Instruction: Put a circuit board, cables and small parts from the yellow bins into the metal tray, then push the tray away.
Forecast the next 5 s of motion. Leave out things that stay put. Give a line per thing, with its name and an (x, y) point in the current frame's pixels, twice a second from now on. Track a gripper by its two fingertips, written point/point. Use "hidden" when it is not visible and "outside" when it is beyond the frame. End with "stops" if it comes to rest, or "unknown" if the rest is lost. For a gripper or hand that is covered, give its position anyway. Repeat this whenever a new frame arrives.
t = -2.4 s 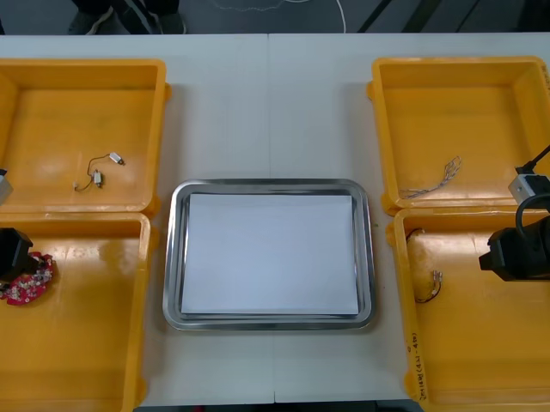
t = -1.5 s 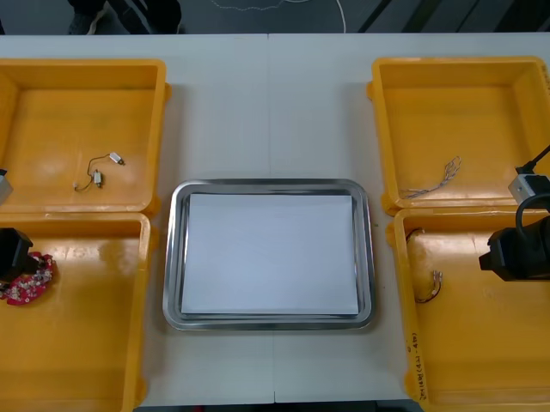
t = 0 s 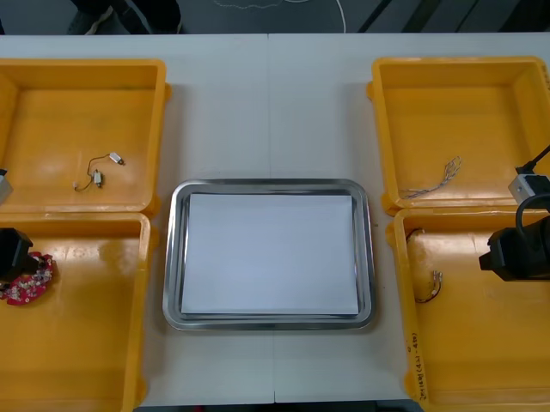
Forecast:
robot's left gripper: (38, 268)/(5, 268) (38, 268)/(5, 268) (38, 268)/(5, 268) (38, 268)/(5, 268) (38, 268)/(5, 268) (38, 268)/(5, 268) (36, 276)/(3, 276) (26, 269)/outside (22, 261)/outside (15, 263)/outside (12, 268)/outside
robot's right gripper: (477, 266)/(507, 266) (477, 266)/(507, 266) (477, 266)/(507, 266) (477, 266)/(507, 266) (477, 266)/(507, 266) (477, 266)/(507, 266) (477, 266)/(507, 266) (485, 280)/(516, 287) (474, 277)/(504, 287) (445, 273)/(472, 287) (424, 282)/(450, 298)

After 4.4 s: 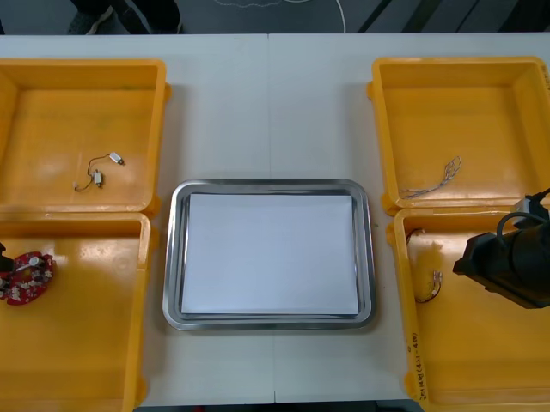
red round circuit board: (26, 278) (26, 278) (26, 278) (23, 280) (21, 282) (21, 287) (22, 306) (34, 319) (44, 321) stops
red, black and yellow cable: (421, 273) (421, 273) (421, 273) (421, 273) (421, 273) (428, 276) (461, 288) (487, 303) (488, 308) stops
robot's left gripper: (15, 264)/outside (10, 267)/outside (19, 274)/outside (16, 280)/outside (5, 283)/outside (6, 289)/outside (5, 298)/outside (17, 319)/(9, 318) (32, 321)/(21, 321) (37, 321)/(7, 320) (33, 299)/(3, 298)
robot's right gripper: (451, 271)/(478, 286) (427, 281)/(453, 297) (420, 281)/(444, 297) (412, 285)/(437, 300) (422, 291)/(427, 294) (430, 293)/(431, 294) (484, 292)/(485, 293) (521, 315)/(523, 316) (516, 321)/(518, 321) (501, 315)/(531, 326) (494, 314)/(522, 313)

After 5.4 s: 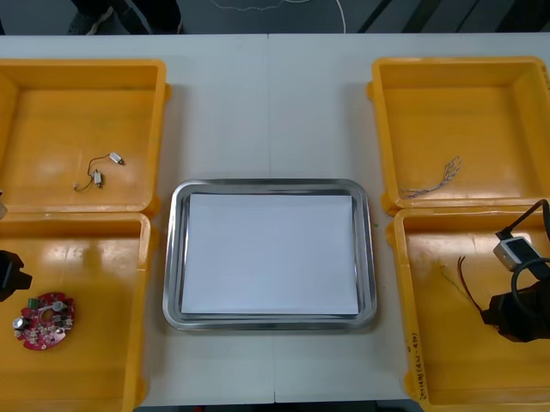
red round circuit board: (46, 321) (46, 321) (46, 321) (45, 321) (44, 322) (42, 323) (34, 311) (21, 291) (6, 264) (47, 237) (100, 228)
red, black and yellow cable: (488, 309) (488, 309) (488, 309) (488, 308) (489, 306) (490, 303) (488, 294) (473, 279) (450, 258) (431, 248) (431, 241)
robot's left gripper: (32, 282)/(2, 280) (43, 277)/(14, 286) (54, 284)/(25, 294) (52, 293)/(24, 298) (50, 301)/(22, 306) (38, 304)/(34, 305) (37, 294)/(33, 295) outside outside (38, 218)/(33, 220) (88, 214)/(84, 216)
robot's right gripper: (477, 318)/(502, 310) (475, 318)/(497, 306) (476, 323)/(498, 311) (471, 324)/(493, 314) (474, 317)/(486, 312) (478, 311)/(478, 310) (478, 309)/(478, 309) (471, 289)/(471, 288) (443, 264)/(443, 264) (417, 253)/(418, 253) (419, 246)/(420, 246)

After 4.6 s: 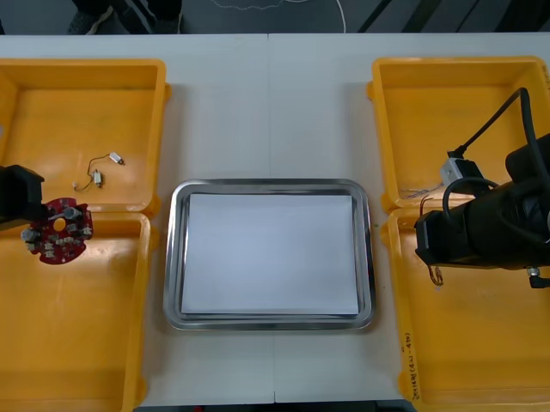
red round circuit board: (58, 231) (110, 227) (152, 239) (177, 260) (199, 277) (205, 279) (211, 280) (217, 276) (222, 282) stops
robot's left gripper: (48, 215)/(44, 216) (98, 215)/(94, 217) (141, 226)/(136, 228) (176, 244)/(172, 245) (188, 264)/(184, 264) (193, 270)/(189, 270) (202, 264)/(198, 264) (207, 260)/(203, 261) (212, 266)/(209, 267) (212, 267)/(209, 267) (224, 265)/(196, 267)

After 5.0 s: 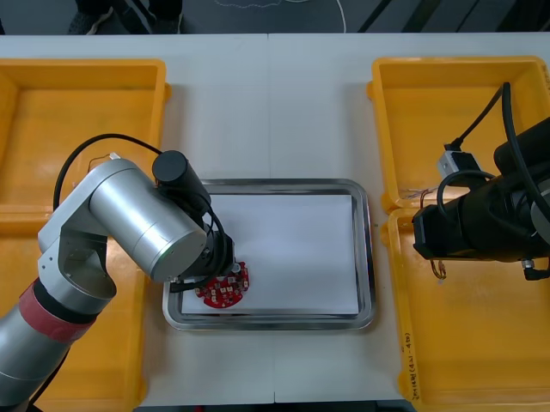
red, black and yellow cable: (431, 239) (428, 240) (426, 241) (400, 245) (369, 251) (341, 257) (324, 268) (308, 279) (299, 284) stops
robot's left gripper: (224, 265)/(196, 267) (213, 253)/(183, 255) (208, 219)/(176, 223) (140, 196)/(108, 203) (64, 186)/(30, 195) (54, 175)/(21, 181) (75, 165)/(43, 168) (79, 163)/(50, 163) (92, 167)/(64, 168) (105, 177)/(78, 178) (116, 179)/(90, 180)
robot's right gripper: (420, 246)/(421, 246) (419, 247)/(420, 247) (417, 248)/(418, 248) (413, 251)/(414, 251) (369, 261)/(369, 260) (343, 262)/(344, 261) (314, 277)/(314, 277) (303, 292)/(303, 292) (301, 296)/(301, 295) (299, 300)/(299, 299) (295, 313)/(296, 284)

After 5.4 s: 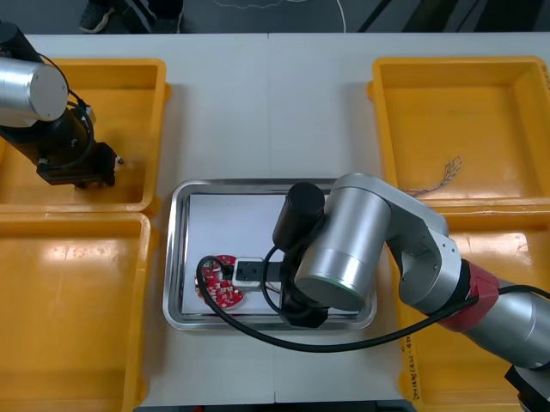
small wired pair of silver parts: (98, 172) (98, 172) (98, 173) (91, 166) (74, 148) (55, 134) (33, 122) (53, 134) (72, 146) (83, 154) (83, 154)
robot's left gripper: (115, 182)/(89, 184) (107, 183)/(99, 183) (104, 187)/(98, 187) (97, 177)/(90, 177) (78, 150)/(71, 150) (50, 126)/(43, 126) (37, 118)/(30, 118) (50, 116)/(19, 116) (51, 134)/(20, 135) (54, 154)/(23, 155) (58, 125)/(27, 127)
robot's right gripper: (289, 312)/(291, 283) (312, 261)/(319, 233) (324, 203)/(342, 181) (390, 174)/(412, 156) (431, 155)/(458, 145) (450, 157)/(480, 158) (454, 157)/(484, 166) (444, 155)/(470, 168) (442, 158)/(466, 173) (439, 165)/(461, 180) (434, 169)/(456, 184)

